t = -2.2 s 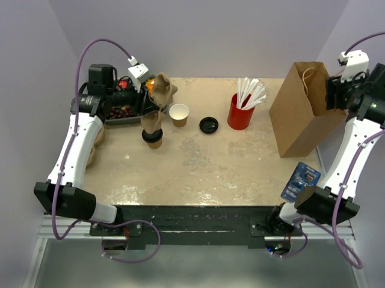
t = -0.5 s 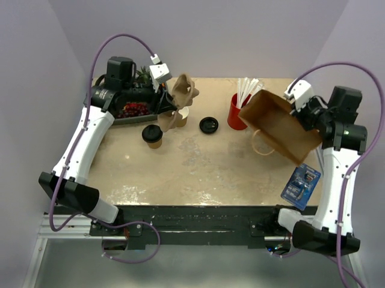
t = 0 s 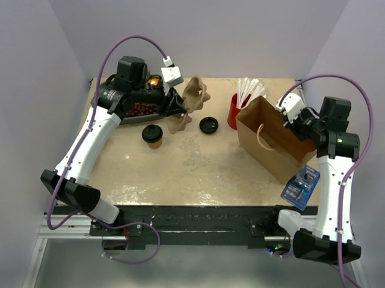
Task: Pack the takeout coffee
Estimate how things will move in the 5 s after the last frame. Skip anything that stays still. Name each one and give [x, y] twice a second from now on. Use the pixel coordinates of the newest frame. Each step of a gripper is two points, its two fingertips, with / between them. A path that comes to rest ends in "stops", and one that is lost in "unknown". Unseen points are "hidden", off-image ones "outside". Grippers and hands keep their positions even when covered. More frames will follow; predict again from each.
brown pulp cup carrier: [188, 104] [188, 104] [201, 111] [228, 132] [245, 150] [256, 158] [262, 160] hidden hidden hidden hidden
brown paper bag: [275, 139] [283, 128] [264, 144] [266, 151] [269, 155] [266, 158] [265, 160] [264, 160] [264, 160] [261, 160] [256, 160]
robot's left gripper: [184, 103]/[187, 110] [185, 102]/[187, 109] [196, 108]/[198, 116] [224, 126]/[223, 136] [241, 145]/[239, 153] [253, 152]/[249, 160] [259, 151]/[255, 158] [265, 152]/[261, 158] [264, 147]/[260, 153] [267, 146]/[264, 152] [268, 149]/[264, 154]
robot's right gripper: [291, 124]/[291, 123] [301, 111]/[301, 111] [276, 130]/[276, 130] [273, 139]/[273, 139] [273, 141]/[273, 141] [274, 142]/[274, 142] [272, 145]/[273, 145] [271, 147]/[271, 147] [268, 148]/[268, 148] [265, 146]/[266, 146] [263, 144]/[263, 144]

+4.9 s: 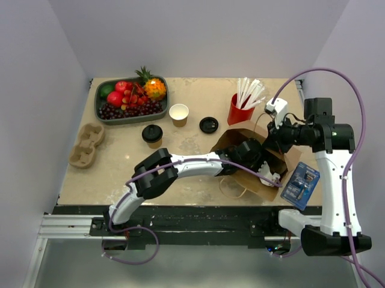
brown paper bag: [256, 160] [255, 161] [255, 160] [255, 160] [254, 158] [253, 156] [256, 147] [266, 140] stops
robot's left gripper: [268, 149]/[264, 154] [263, 147]/[260, 152] [263, 147]/[260, 152] [267, 142]/[262, 149] [264, 141]/[258, 150] [263, 139]/[256, 152] [262, 139]/[257, 156] [262, 125]/[261, 147] [179, 80]/[190, 100] [144, 112]/[158, 120] [140, 120]/[156, 124]
robot's right gripper: [263, 144]/[263, 144] [263, 144]/[263, 144] [263, 146]/[263, 146] [262, 147]/[262, 146] [262, 144]/[262, 144] [264, 136]/[265, 136] [269, 129]/[269, 129] [279, 123]/[279, 123] stops

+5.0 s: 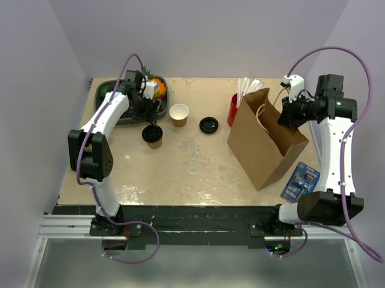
coffee cup with black lid: [153, 136] [153, 136] [153, 136] [153, 136] [152, 137] [152, 138] [152, 139] [154, 143] [183, 100] [228, 95] [244, 112]
robot's left gripper: [140, 120]/[156, 124] [142, 125]/[158, 129] [142, 125]/[158, 129] [144, 130]/[160, 134] [145, 130]/[161, 133] [145, 130]/[160, 133] [145, 131]/[159, 135] [146, 134]/[159, 140] [170, 93]/[178, 106] [214, 78]/[218, 101] [234, 101]/[233, 124]

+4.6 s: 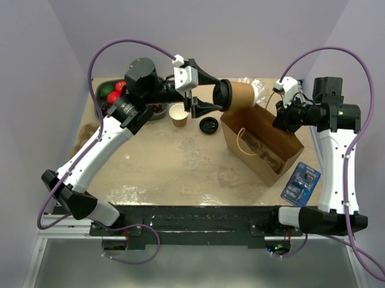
brown pulp cup carrier: [262, 152] [262, 155] [265, 155] [268, 156] [263, 156] [270, 152] [265, 157] [264, 157] hidden hidden hidden
brown paper bag: [261, 143] [262, 144] [266, 143] [268, 141] [264, 145] [265, 147] [258, 150] [256, 151] [254, 152] stops
coffee cup with black lid: [235, 95] [245, 114] [256, 121] [257, 126] [253, 128] [248, 143] [251, 141] hidden hidden hidden hidden
robot's left gripper: [220, 83]/[223, 106] [234, 102]/[232, 126] [250, 107]/[248, 127] [249, 117]/[251, 134] [248, 115]/[254, 130] [247, 132]/[243, 151] [254, 134]/[243, 150] [254, 138]/[241, 151] [252, 140]/[239, 153] [253, 142]/[240, 154] [254, 140]/[244, 153]
robot's right gripper: [274, 124]/[274, 124] [274, 126]/[274, 126] [277, 127]/[277, 127] [281, 124]/[281, 123] [274, 131]/[275, 130] [272, 131]/[272, 131] [267, 134]/[267, 134] [264, 136]/[264, 136] [262, 140]/[262, 140] [259, 142]/[259, 142] [258, 141]/[258, 141]

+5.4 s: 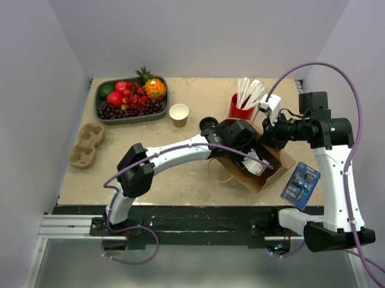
brown pulp cup carrier: hidden hidden hidden hidden hidden hidden hidden [252, 158] [242, 167] [241, 165] [235, 170]
brown paper bag: [254, 155] [251, 154] [251, 155] [250, 155] [251, 154] [250, 152] [245, 145] [247, 146] [246, 156] [247, 157] [239, 164]
robot's left gripper: [253, 137]/[243, 151] [245, 137]/[235, 151] [244, 138]/[234, 152] [245, 141]/[234, 154] [247, 138]/[237, 151] [246, 137]/[236, 150] [244, 135]/[235, 153] [243, 134]/[234, 153] [234, 118]/[231, 145] [231, 108]/[235, 135] [215, 90]/[226, 115]
robot's right gripper: [258, 141]/[258, 140] [257, 140]/[257, 140] [256, 140]/[257, 140] [255, 140]/[255, 140] [254, 139]/[254, 139] [252, 134]/[252, 134] [256, 129]/[256, 129] [257, 129]/[257, 129] [258, 137]/[258, 137] [257, 139]/[257, 139] [250, 143]/[250, 143]

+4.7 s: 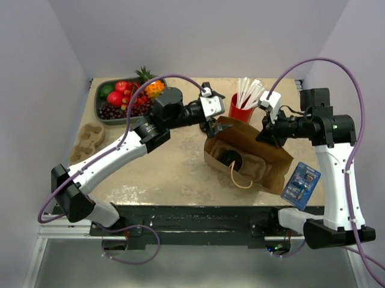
brown pulp cup carrier: [241, 163] [232, 173] hidden hidden hidden hidden hidden hidden hidden hidden hidden
brown paper bag: [247, 156] [235, 167] [240, 169] [244, 164] stops
coffee cup with black lid: [230, 160] [221, 170] hidden hidden hidden hidden hidden hidden hidden hidden hidden
white wrapped straw: [251, 100] [251, 100] [251, 100] hidden [251, 100] [251, 100] [251, 100] [251, 100] [252, 99] [260, 90] [257, 90]
robot's left gripper: [225, 98]/[232, 124] [212, 89]/[224, 112] [206, 84]/[219, 106] [187, 86]/[202, 104] [179, 89]/[195, 107] [175, 95]/[190, 112] [173, 98]/[188, 115] [173, 98]/[187, 115] [171, 97]/[185, 114] [172, 97]/[186, 114] [174, 98]/[188, 115]
robot's right gripper: [257, 138]/[257, 137] [248, 148]/[248, 148] [248, 149]/[248, 148] [244, 136]/[251, 123] [250, 99]/[261, 88] [261, 88]/[266, 86] [264, 89]/[269, 88] [261, 88]/[266, 87] [261, 87]/[262, 87] [273, 73]/[273, 73] [267, 79]/[267, 79]

